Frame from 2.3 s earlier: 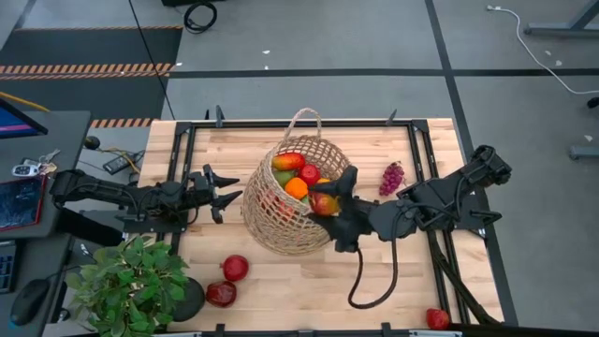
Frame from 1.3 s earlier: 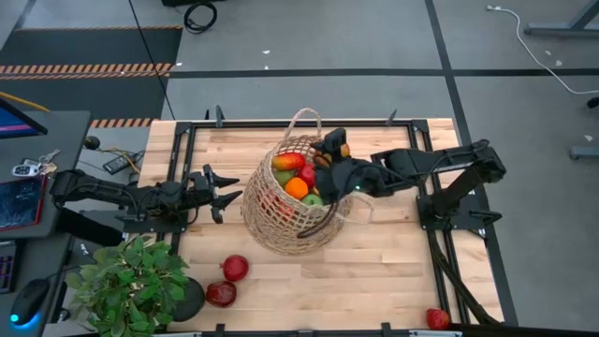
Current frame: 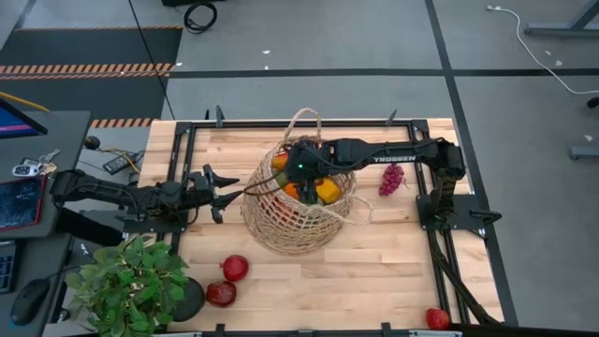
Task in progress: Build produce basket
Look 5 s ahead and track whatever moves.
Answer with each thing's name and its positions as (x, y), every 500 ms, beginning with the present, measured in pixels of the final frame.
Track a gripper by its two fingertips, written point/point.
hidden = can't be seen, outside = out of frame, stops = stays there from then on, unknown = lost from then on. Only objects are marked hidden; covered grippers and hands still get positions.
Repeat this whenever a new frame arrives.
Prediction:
red-yellow fruit: (310, 175) (308, 183) (310, 187) stops
robot's right gripper: (293, 187)/(294, 167) (288, 184)/(294, 164) (293, 184)/(299, 162) (310, 227)/(311, 201) (361, 303)/(353, 273) (415, 307)/(414, 280) (431, 312)/(436, 287) (438, 317)/(448, 295) (445, 324)/(445, 298) (415, 302)/(421, 279) (415, 312)/(421, 288)

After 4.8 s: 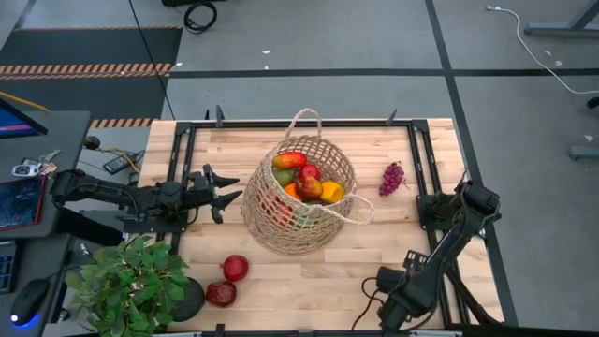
robot's right gripper: (408, 300)/(415, 276) (431, 321)/(438, 297) (432, 317)/(440, 294) (423, 316)/(430, 293) (423, 315)/(428, 294) (424, 318)/(429, 299) (405, 319)/(408, 299) (385, 298)/(388, 278) (367, 284)/(370, 262) (348, 265)/(351, 242) (337, 238)/(342, 216)

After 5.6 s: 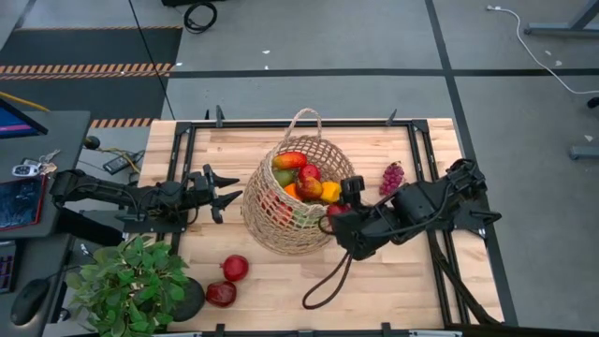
small red fruit: (339, 213) (331, 202) (324, 191) (315, 179) (318, 178) (319, 172) hidden hidden hidden hidden (328, 173)
robot's right gripper: (338, 228)/(334, 206) (340, 219)/(328, 202) (331, 219)/(323, 198) (320, 200)/(323, 177) (314, 192)/(327, 176) (313, 179)/(328, 166) (301, 182)/(314, 170) (304, 186)/(317, 172) (302, 186)/(317, 170) (310, 182)/(324, 163) (327, 183)/(341, 163)

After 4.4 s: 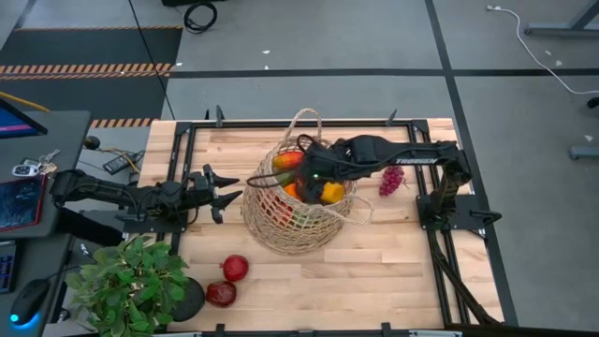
robot's right gripper: (306, 182)/(320, 165) (324, 183)/(339, 163) (342, 188)/(354, 167) (364, 200)/(374, 178) (388, 204)/(395, 188) (386, 211)/(389, 197) (380, 214)/(381, 201) (377, 210)/(374, 199) (374, 199)/(371, 190) (373, 207)/(371, 198) (372, 211)/(370, 202)

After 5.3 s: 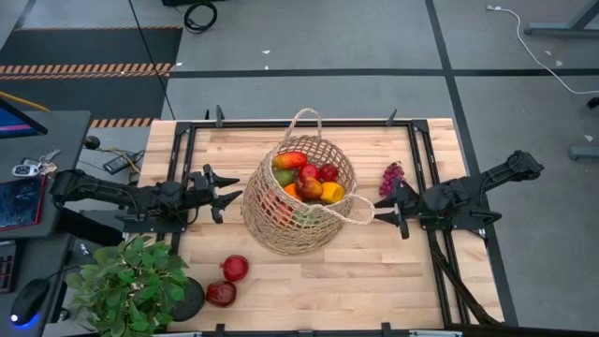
robot's left gripper: (240, 181)/(243, 191) (240, 181)/(243, 191) (240, 181)/(243, 191) (242, 186)/(242, 196) (237, 222)/(236, 231) (238, 253)/(234, 264) (238, 262)/(233, 280) (238, 266)/(230, 285) (242, 253)/(236, 273) (243, 253)/(238, 274) (247, 252)/(242, 273)

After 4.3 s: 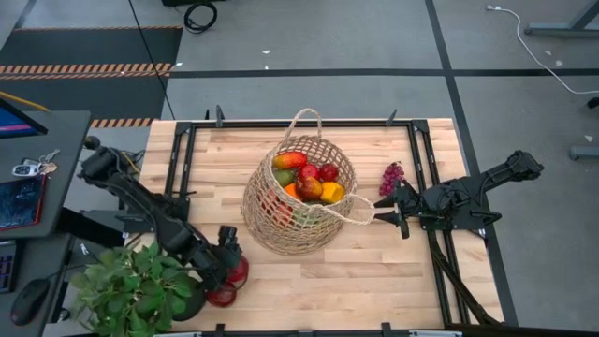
red pomegranate: (235, 268) (236, 268) (237, 268) (236, 267) (236, 267) (236, 267) (239, 253) (241, 241) (241, 238) stops
robot's left gripper: (242, 252)/(237, 273) (246, 252)/(241, 272) (244, 257)/(239, 277) (238, 256)/(233, 276) (239, 256)/(234, 275) (239, 258)/(234, 274) (241, 254)/(237, 269) (244, 236)/(242, 250) (243, 232)/(242, 257) (244, 226)/(243, 250) (245, 225)/(244, 249)

